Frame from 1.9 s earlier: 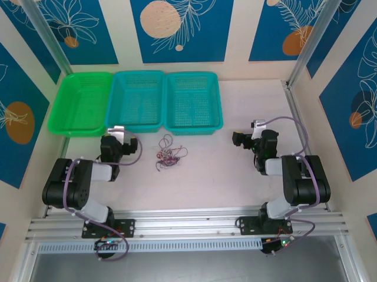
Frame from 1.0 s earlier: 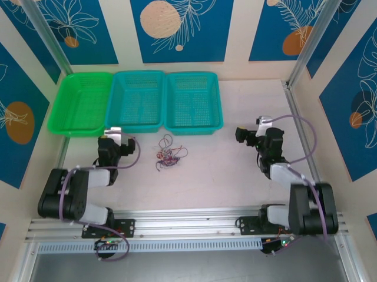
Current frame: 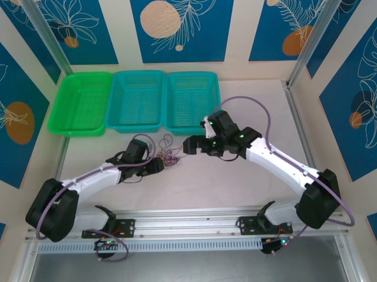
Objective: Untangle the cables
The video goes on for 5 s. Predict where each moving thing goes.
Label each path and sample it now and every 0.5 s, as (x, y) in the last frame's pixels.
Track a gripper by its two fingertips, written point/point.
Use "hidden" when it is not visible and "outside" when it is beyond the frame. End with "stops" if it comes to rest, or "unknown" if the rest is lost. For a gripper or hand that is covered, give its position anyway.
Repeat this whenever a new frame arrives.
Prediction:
black cable: (167, 153) (167, 153) (167, 153) (166, 153) (182, 156) (186, 156) (186, 155) (188, 153) (186, 151) (187, 154) (182, 153)
black cable: (172, 155) (172, 155) (172, 155) (180, 155) (208, 158) (212, 154) (208, 147) (208, 150) (215, 156) (218, 158) (217, 161)
dark blue cable: (168, 160) (168, 160) (168, 160) (180, 159) (209, 161) (213, 155) (210, 147) (209, 149) (216, 156) (220, 163) (219, 166)
red cable: (168, 156) (168, 156) (168, 157) (176, 157) (202, 157) (206, 153) (203, 149) (202, 151) (206, 155) (211, 164) (212, 168)
white cable: (171, 160) (171, 160) (171, 160) (178, 159) (206, 160) (209, 157) (206, 153) (205, 155) (212, 161) (218, 166) (218, 168)
robot's left gripper: (155, 168)/(162, 166) (155, 170)/(160, 169) (156, 170)/(156, 170) (139, 157)/(139, 157) (125, 158)/(125, 158) (136, 164)/(144, 163) (166, 152)/(177, 164) (179, 149)/(187, 160) (170, 145)/(170, 145) (166, 153)/(166, 153) (163, 150)/(163, 150)
robot's right gripper: (185, 149)/(203, 150) (174, 157)/(193, 156) (167, 156)/(186, 158) (180, 160)/(183, 160) (222, 162)/(223, 163) (219, 152)/(219, 152) (215, 147)/(215, 147) (211, 150)/(212, 150) (232, 159)/(233, 160) (219, 154)/(232, 157) (203, 159)/(216, 155)

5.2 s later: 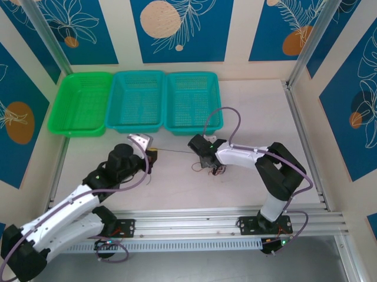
black cable: (179, 152) (122, 149) (134, 152) (134, 115) (103, 88) (83, 97) (85, 103) (87, 109) (88, 112) stops
black cable: (216, 162) (249, 166) (241, 163) (237, 162) (237, 162) (237, 162) (237, 162) (237, 162) (234, 161) (228, 157) (218, 156)
dark blue cable: (218, 166) (250, 169) (243, 167) (240, 166) (240, 166) (240, 166) (240, 166) (240, 166) (237, 165) (230, 162) (218, 158)
red cable: (211, 168) (243, 170) (232, 167) (227, 166) (227, 166) (227, 166) (227, 166) (227, 166) (225, 165) (220, 163) (210, 160)
white cable: (217, 168) (247, 170) (239, 170) (235, 169) (235, 169) (235, 169) (235, 169) (235, 169) (233, 168) (227, 166) (215, 165)
robot's left gripper: (156, 149)/(156, 149) (111, 148)/(112, 148) (135, 151)/(136, 151) (119, 102)/(119, 102) (84, 52)/(84, 52) (64, 76)/(64, 76) (66, 97)/(77, 91) (111, 82)/(122, 80) (180, 137)/(190, 141) (166, 142)/(180, 150) (158, 142)/(176, 154)
robot's right gripper: (209, 160)/(220, 158) (242, 161)/(250, 165) (219, 149)/(235, 153) (218, 130)/(234, 133) (221, 134)/(237, 137) (222, 136)/(239, 139) (223, 137)/(239, 141) (229, 135)/(245, 143) (235, 158)/(250, 169) (234, 161)/(237, 162) (220, 159)/(220, 159)

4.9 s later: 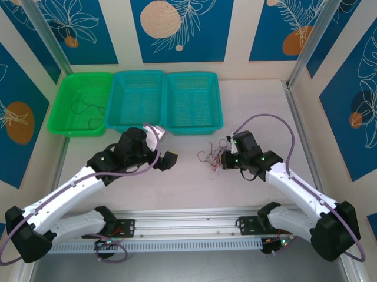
black cable: (220, 154) (205, 167) (214, 171) (216, 173) (212, 165) (201, 163) (192, 164) (188, 162) (179, 153) (166, 151) (164, 152)
dark blue cable: (220, 157) (206, 168) (213, 175) (215, 177) (211, 168) (201, 164) (195, 164) (195, 162) (196, 157) (179, 160) (180, 161)
red cable: (212, 158) (197, 172) (205, 174) (207, 176) (204, 168) (197, 171) (194, 179) (194, 176) (197, 166) (191, 159) (192, 160)
white cable: (217, 163) (202, 179) (208, 185) (212, 187) (210, 174) (203, 167) (198, 167) (198, 164) (201, 155) (191, 150) (192, 152)
robot's left gripper: (157, 142)/(175, 154) (161, 144)/(178, 156) (162, 146)/(179, 158) (160, 148)/(177, 159) (156, 148)/(173, 158) (161, 146)/(174, 154) (168, 157)/(177, 168) (179, 162)/(180, 164) (157, 146)/(157, 146) (145, 142)/(145, 142) (145, 144)/(145, 144)
robot's right gripper: (223, 158)/(224, 158) (210, 167)/(211, 167) (228, 177)/(242, 184) (210, 168)/(226, 180) (214, 164)/(216, 164) (202, 160)/(203, 159) (195, 165)/(196, 164) (195, 161)/(195, 159) (211, 149)/(217, 145) (224, 149)/(235, 149) (175, 156)/(189, 153)

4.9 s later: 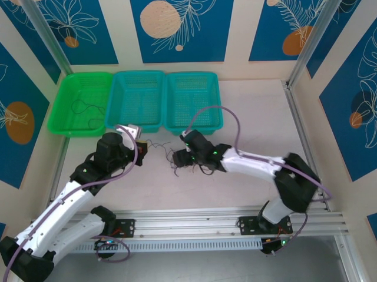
black cable: (166, 152) (156, 149) (172, 155) (188, 162) (196, 163) (201, 164) (196, 164) (209, 170) (208, 168) (201, 170) (207, 164)
dark blue cable: (179, 161) (184, 162) (204, 161) (224, 160) (218, 161) (214, 162) (229, 162) (236, 164) (228, 157) (220, 155) (226, 162)
red cable: (191, 160) (194, 159) (211, 158) (228, 157) (220, 156) (214, 155) (237, 159) (242, 165) (232, 153) (222, 149) (228, 158)
white cable: (191, 152) (194, 153) (210, 150) (226, 147) (214, 140) (207, 142) (239, 146) (246, 152) (231, 137) (218, 132) (229, 149)
robot's left gripper: (146, 143)/(146, 143) (121, 141)/(121, 141) (94, 144)/(94, 144) (112, 149)/(131, 151) (176, 158)/(184, 176) (191, 155)/(199, 171) (179, 149)/(179, 149) (151, 146)/(151, 146) (185, 151)/(193, 163) (203, 145)/(208, 158) (205, 148)/(205, 148)
robot's right gripper: (177, 157)/(189, 152) (191, 157)/(194, 157) (239, 158)/(240, 158) (225, 146)/(226, 146) (218, 144)/(219, 144) (211, 146)/(211, 146) (231, 146)/(231, 146) (250, 156)/(250, 156) (232, 139)/(232, 140) (221, 136)/(222, 136) (229, 148)/(234, 150)

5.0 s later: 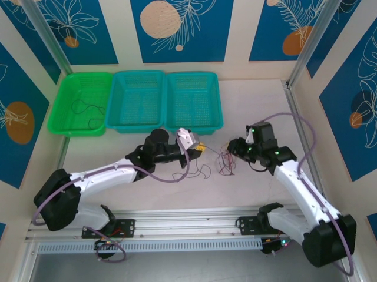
black cable: (207, 164) (199, 166) (190, 164) (160, 143) (133, 129) (121, 116) (108, 103) (98, 100) (89, 105) (88, 110) (91, 113)
dark blue cable: (226, 162) (217, 162) (207, 168) (212, 154) (218, 154) (221, 156) (223, 158) stops
red cable: (228, 158) (223, 157) (221, 166) (242, 156) (254, 164) (256, 167) (258, 170) stops
white cable: (229, 149) (224, 155) hidden (239, 151) (255, 158) (257, 160) (259, 162) stops
robot's left gripper: (205, 148)/(205, 148) (195, 154)/(195, 154) (187, 146)/(187, 146) (139, 107)/(139, 107) (102, 91)/(103, 91) (87, 92)/(87, 92) (80, 61)/(80, 61) (56, 17)/(56, 17) (46, 41)/(46, 41) (71, 85)/(73, 85) (68, 84)/(82, 76)
robot's right gripper: (229, 147)/(234, 149) (219, 155)/(233, 153) (201, 157)/(214, 148) (223, 153)/(225, 153) (240, 156)/(240, 156) (250, 156)/(253, 159) (234, 132)/(247, 138) (232, 137)/(245, 142) stops

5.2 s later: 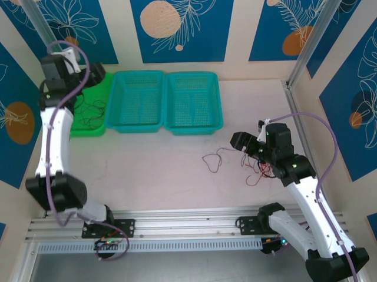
dark blue cable: (224, 159) (224, 159) (224, 159) (224, 157) (224, 148) (193, 140) (136, 134) (151, 142) (140, 117) (129, 80) (123, 91)
robot's left gripper: (86, 74)/(101, 68) (170, 123)/(183, 127) (198, 167)/(210, 169) (211, 167)/(214, 167) (210, 146)/(210, 146) (169, 123)/(169, 123) (132, 129)/(132, 129) (129, 131)/(129, 131) (135, 103)/(135, 103) (109, 34)/(109, 34) (67, 22)/(67, 22)
robot's right gripper: (233, 138)/(248, 144) (237, 147)/(251, 157) (238, 151)/(252, 161) (241, 154)/(256, 164) (242, 163)/(254, 176) (251, 164)/(260, 178) (256, 160)/(263, 174) (245, 139)/(258, 152) (229, 131)/(241, 138) (227, 132)/(239, 138) (230, 134)/(242, 139)

